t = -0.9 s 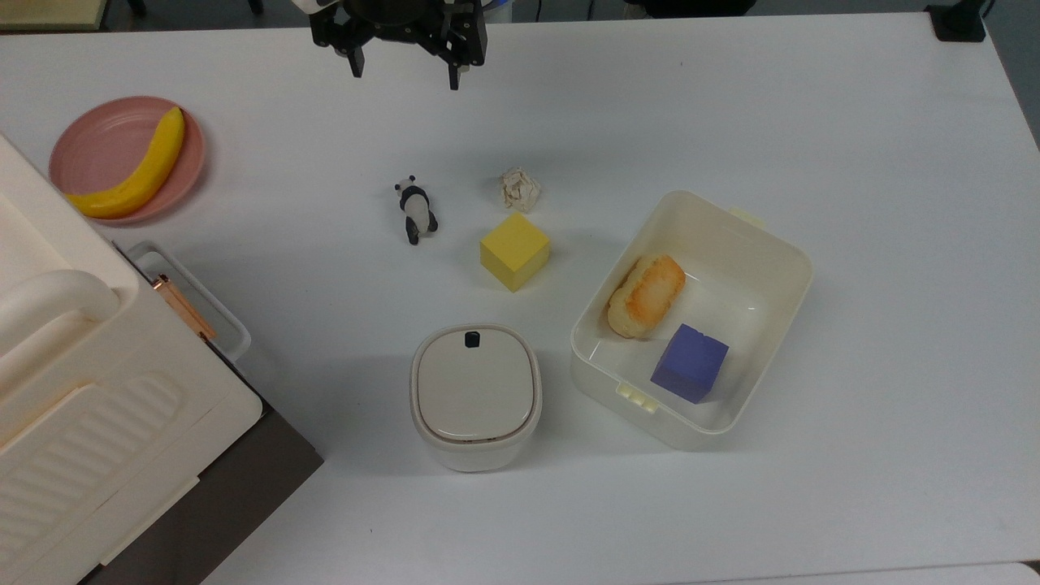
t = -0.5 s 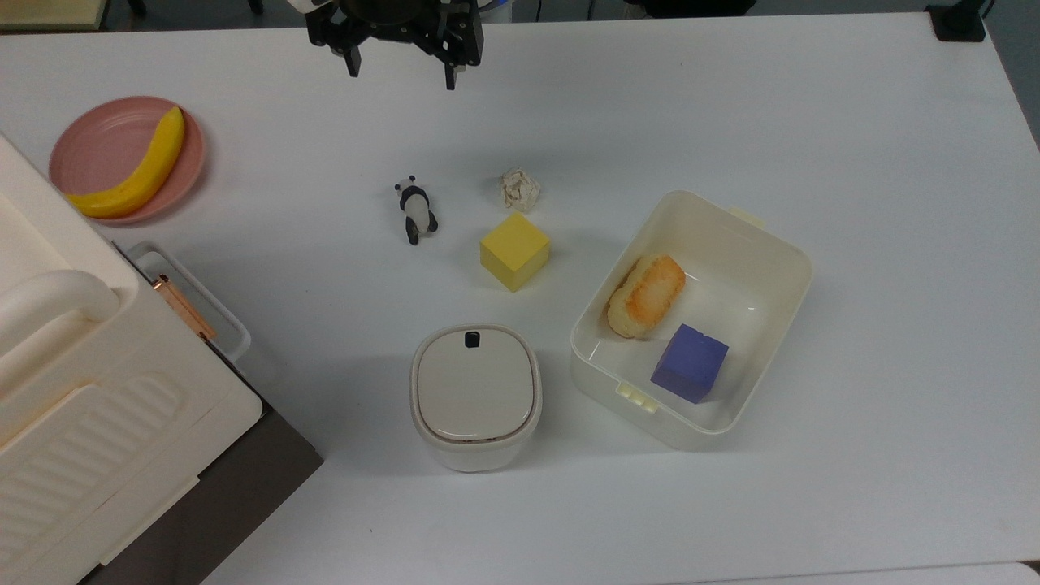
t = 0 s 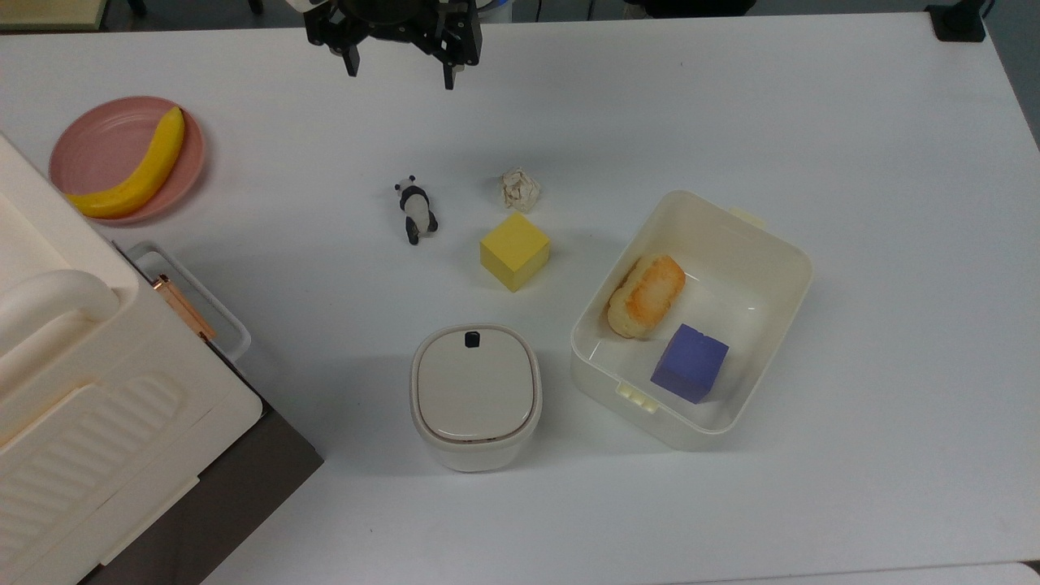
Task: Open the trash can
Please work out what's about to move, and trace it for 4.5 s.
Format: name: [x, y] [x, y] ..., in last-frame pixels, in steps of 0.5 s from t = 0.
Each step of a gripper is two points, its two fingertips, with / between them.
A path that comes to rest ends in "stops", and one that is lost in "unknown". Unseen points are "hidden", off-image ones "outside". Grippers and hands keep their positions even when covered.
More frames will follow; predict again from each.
white trash can lid: [474, 385] [474, 385] [474, 385] [474, 385] [474, 385] [474, 385] [474, 385] [474, 386] [474, 396] [474, 409]
gripper: [362, 76]/[449, 87] [370, 90]/[455, 98] [377, 115]/[459, 117] [380, 142]/[456, 139] [377, 161]/[451, 158] [381, 229]/[435, 227] [441, 319]/[443, 319] [486, 369]/[487, 369] [474, 350]/[475, 350] [439, 193]/[473, 190]

